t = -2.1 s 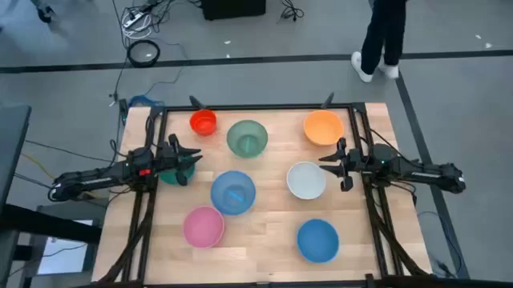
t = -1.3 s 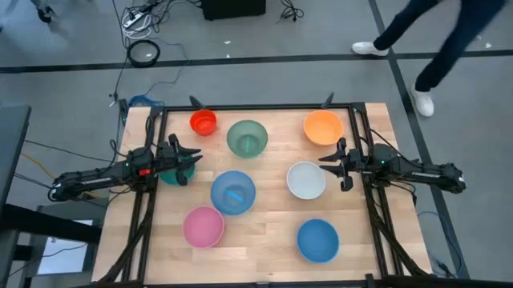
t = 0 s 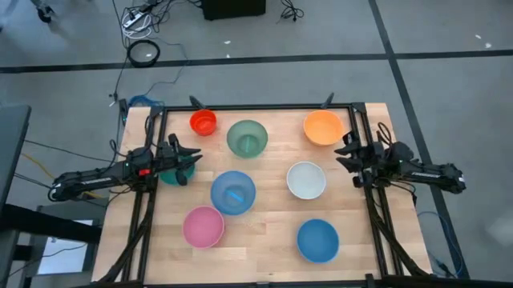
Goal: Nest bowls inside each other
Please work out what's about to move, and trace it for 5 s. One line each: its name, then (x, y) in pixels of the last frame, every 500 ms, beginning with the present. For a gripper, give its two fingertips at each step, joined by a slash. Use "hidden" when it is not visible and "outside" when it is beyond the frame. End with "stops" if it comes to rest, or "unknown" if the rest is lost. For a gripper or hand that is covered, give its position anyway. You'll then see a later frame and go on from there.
robot's left gripper: (201, 151)/(202, 157) (197, 145)/(197, 150) (189, 141)/(189, 146) (194, 144)/(193, 149) (222, 154)/(223, 162) (217, 145)/(219, 154) (208, 143)/(212, 152) stops
robot's right gripper: (336, 157)/(334, 151) (342, 157)/(339, 151) (346, 155)/(343, 149) (336, 147)/(335, 141) (301, 146)/(301, 137) (275, 135)/(281, 129) (264, 134)/(271, 128) (267, 135)/(274, 129) (261, 137)/(267, 133) (260, 138)/(267, 133) (262, 137)/(262, 137)

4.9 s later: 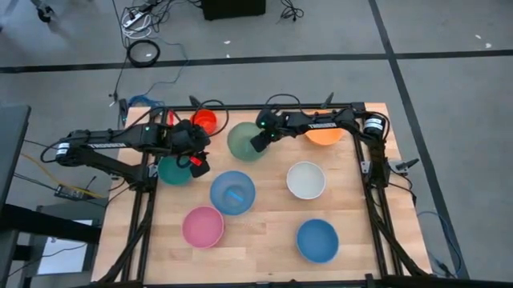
translucent green bowl: (248, 142) (248, 142) (241, 163) (236, 181) (236, 189) (239, 191) stops
robot's left gripper: (205, 144)/(209, 153) (197, 144)/(201, 153) (194, 139)/(199, 148) stops
robot's right gripper: (262, 138)/(264, 137) (259, 129)/(259, 129) (250, 146)/(250, 146) (240, 167)/(240, 167) (242, 171)/(242, 171) (241, 174)/(244, 170) (241, 172)/(244, 166) (241, 164)/(243, 160) (246, 169)/(248, 167) (243, 165)/(244, 163) (245, 173)/(246, 171)

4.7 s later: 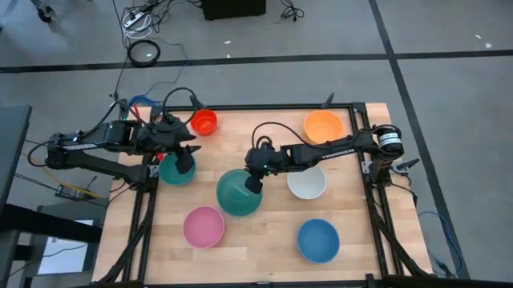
orange bowl: (324, 127) (324, 127) (324, 127) (324, 127) (324, 127) (324, 127) (325, 126) (312, 124) (289, 121) (255, 150) (246, 177)
robot's left gripper: (196, 138)/(200, 147) (196, 138)/(200, 147) (196, 138)/(200, 147) (192, 146)/(196, 155) (169, 154)/(175, 162) (169, 155)/(175, 162) (172, 154)/(178, 161) stops
robot's right gripper: (244, 170)/(245, 168) (247, 175)/(247, 173) (245, 175)/(246, 173) (295, 133)/(297, 132) (313, 133)/(316, 130) (311, 144)/(314, 141) (311, 142)/(314, 139) (314, 142)/(315, 142) (287, 133)/(287, 133) (252, 170)/(252, 170) (248, 199)/(248, 199)

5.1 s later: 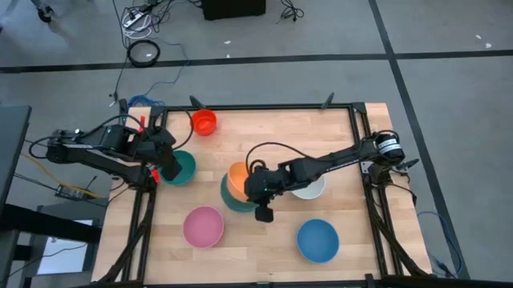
teal bowl: (176, 168) (176, 168) (176, 168) (176, 168) (176, 168) (176, 168) (176, 168) (177, 168) (180, 167) (198, 156) (227, 165)
robot's left gripper: (172, 151)/(178, 158) (173, 151)/(179, 158) (174, 151)/(180, 158) (170, 153)/(176, 160) (181, 167)/(186, 174) (184, 174)/(189, 180) (185, 175)/(191, 182) (186, 174)/(192, 181) (187, 175)/(191, 179) (202, 170)/(202, 171) (237, 182)/(237, 182)
robot's right gripper: (248, 201)/(248, 201) (251, 199)/(251, 195) (253, 196)/(253, 189) (289, 153)/(292, 147) (314, 142)/(318, 136) (311, 148)/(314, 142) (309, 150)/(313, 144) (309, 151)/(313, 145) (309, 151)/(313, 145) (309, 152)/(312, 145) (314, 152)/(318, 147)

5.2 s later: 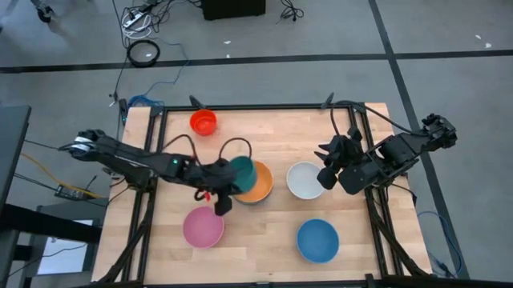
teal bowl: (239, 175) (242, 180) stops
white bowl: (306, 180) (306, 180) (306, 180) (306, 180) (306, 180) (306, 180) (306, 180) (308, 180) (299, 178) (269, 177) (246, 176)
robot's left gripper: (241, 191)/(241, 192) (246, 195)/(247, 198) (244, 198)/(245, 205) (243, 190)/(244, 198) (211, 166)/(215, 174) (197, 152)/(201, 160) (194, 150)/(199, 157) (194, 149)/(199, 157) (191, 148)/(196, 156) stops
robot's right gripper: (315, 152)/(319, 148) (315, 155)/(318, 151) (316, 162)/(319, 158) (317, 171)/(320, 167) (301, 198)/(305, 190) (305, 196)/(308, 188) (301, 202)/(304, 194) (306, 200)/(308, 194) (298, 194)/(298, 194) (267, 182)/(267, 182) (243, 195)/(243, 195)

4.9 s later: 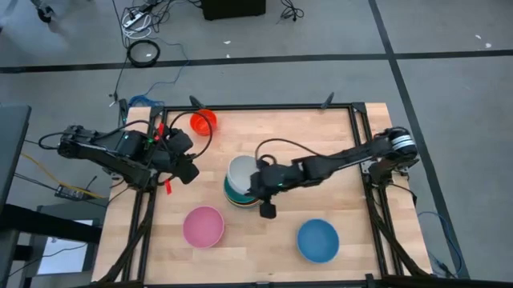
opaque blue bowl: (317, 241) (317, 241) (317, 241) (317, 241) (317, 241) (319, 242) (322, 242) (321, 242) (318, 235) (313, 215) (284, 186)
robot's right gripper: (245, 195)/(245, 195) (245, 200)/(245, 199) (247, 204)/(247, 196) (290, 206)/(291, 198) (323, 245)/(321, 236) (333, 261)/(331, 253) (337, 259)/(335, 251) (337, 256)/(334, 249) (335, 253)/(331, 246) (324, 241)/(324, 240) (286, 206)/(286, 206)

